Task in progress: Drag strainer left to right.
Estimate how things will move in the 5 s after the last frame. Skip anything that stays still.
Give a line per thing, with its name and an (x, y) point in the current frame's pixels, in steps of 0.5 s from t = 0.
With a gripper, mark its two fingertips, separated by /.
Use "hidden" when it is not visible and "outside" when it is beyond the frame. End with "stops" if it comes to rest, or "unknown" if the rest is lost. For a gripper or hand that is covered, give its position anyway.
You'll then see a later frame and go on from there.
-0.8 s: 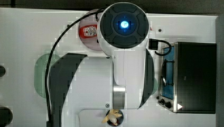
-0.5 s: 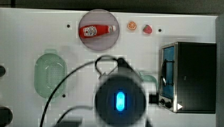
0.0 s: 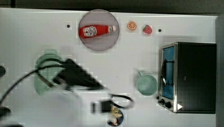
green oval strainer: (50, 75) (50, 75) (50, 75) (50, 75) (52, 76) (59, 76) (70, 76) (86, 75) (104, 75) (113, 75) (118, 75)
gripper: (95, 94)/(74, 76) (54, 93)/(42, 78) (46, 93)/(42, 76) (55, 87)/(55, 72) (65, 84)/(65, 69) (69, 84)/(69, 70) (79, 84)/(80, 70) (95, 81)/(96, 67) (112, 83)/(114, 69) (122, 83)/(123, 69) (127, 82)/(128, 68)

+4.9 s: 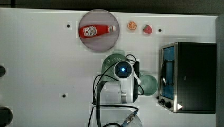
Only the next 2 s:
gripper: (126, 83)/(126, 69) (130, 84)/(126, 69) (124, 80)/(115, 64) (126, 98)/(112, 78) (132, 102)/(118, 83)

